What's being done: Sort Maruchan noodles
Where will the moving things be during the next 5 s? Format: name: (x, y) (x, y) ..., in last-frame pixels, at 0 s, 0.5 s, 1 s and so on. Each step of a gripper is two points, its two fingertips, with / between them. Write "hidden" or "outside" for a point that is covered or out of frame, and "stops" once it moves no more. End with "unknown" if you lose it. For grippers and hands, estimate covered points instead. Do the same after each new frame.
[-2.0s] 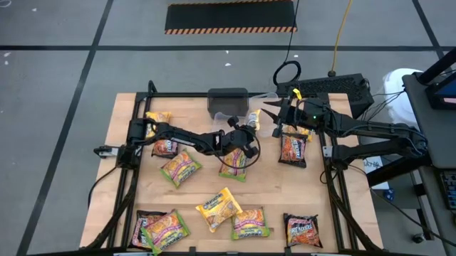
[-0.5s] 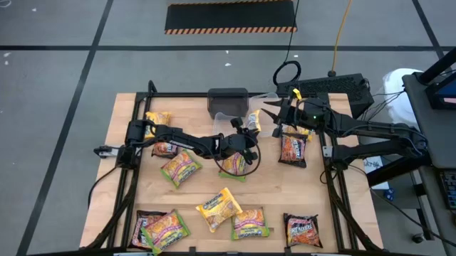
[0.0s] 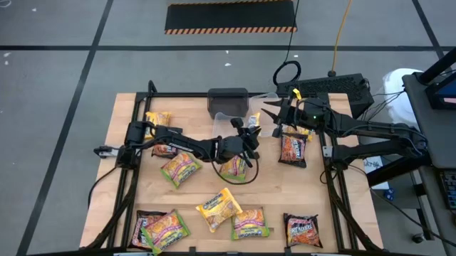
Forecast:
robot's left gripper: (260, 126)/(261, 128) (246, 115)/(248, 118) (221, 116)/(223, 119) (213, 122)/(215, 125) (208, 131)/(209, 134) (206, 135)/(207, 137) stops
robot's right gripper: (262, 108)/(263, 103) (276, 112)/(278, 106) (289, 130)/(290, 124) (291, 139)/(291, 134) (291, 153)/(291, 149) (289, 167)/(289, 162) (286, 170)/(286, 165) (282, 167)/(282, 162) (280, 166)/(280, 161) (285, 164)/(285, 160) (283, 161)/(283, 158)

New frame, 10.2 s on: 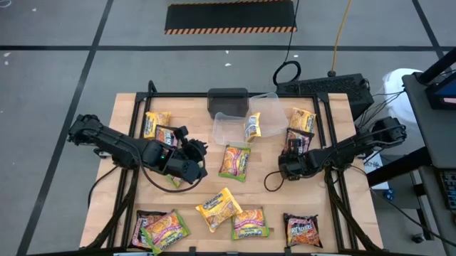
black Fire Noodle packet: (297, 145) (296, 147) (294, 150) (293, 152) (292, 151) (288, 146) (288, 142) (285, 134) (275, 126) (270, 117) (270, 115)
robot's right gripper: (286, 155)/(286, 155) (283, 158)/(283, 158) (286, 154)/(286, 154) (290, 147)/(290, 147) (296, 139)/(296, 139) (291, 134)/(291, 134) (293, 131)/(293, 131) (295, 124)/(295, 124) (285, 116)/(285, 116) (281, 106)/(281, 106) (279, 105)/(279, 105)

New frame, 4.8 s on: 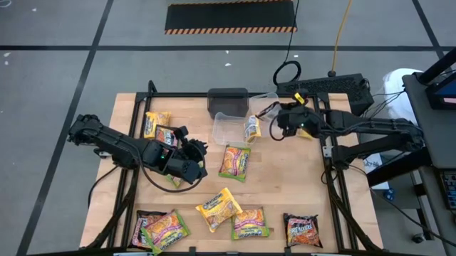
black Fire Noodle packet: (269, 114) (270, 116) (272, 115) (275, 114) (277, 117) (278, 121) (279, 126) stops
clear plastic container: (268, 114) (268, 114) (268, 114) (269, 114) (270, 116) (273, 117) (275, 119) stops
robot's right gripper: (281, 104)/(281, 104) (279, 106)/(279, 106) (285, 102)/(285, 102) (286, 105)/(286, 105) (286, 111)/(286, 111) (286, 120)/(286, 120) (281, 125)/(281, 125) (280, 126)/(280, 126) (279, 127)/(279, 127) (279, 127)/(279, 127) (277, 132)/(277, 129)

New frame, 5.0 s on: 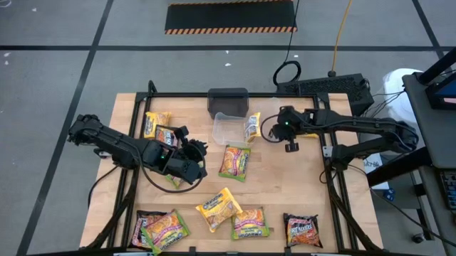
robot's right gripper: (277, 132)/(277, 129) (278, 127)/(277, 124) (276, 126)/(276, 123) (274, 123)/(275, 120) (272, 112)/(273, 109) (269, 113)/(270, 110) (273, 111)/(275, 109) (275, 113)/(277, 111) (273, 117)/(275, 115) (273, 125)/(274, 122) (267, 122)/(268, 120)

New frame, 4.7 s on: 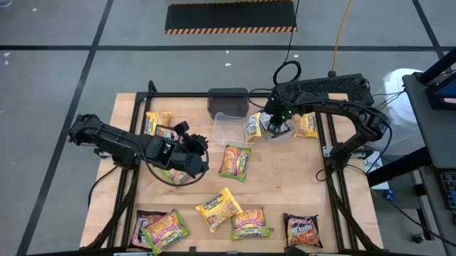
black Fire Noodle packet: (274, 122) (273, 120) (272, 118) (274, 119) (271, 119) (271, 119) (271, 118) (271, 117) (272, 116) (274, 114) (275, 110)
robot's right gripper: (270, 123)/(271, 120) (269, 119)/(270, 117) (267, 120)/(267, 120) (268, 118)/(268, 118) (267, 114)/(267, 114) (268, 115)/(268, 113) (267, 120)/(268, 116) (271, 120)/(272, 117) (270, 117)/(270, 117) (271, 112)/(271, 112) (272, 107)/(272, 107)

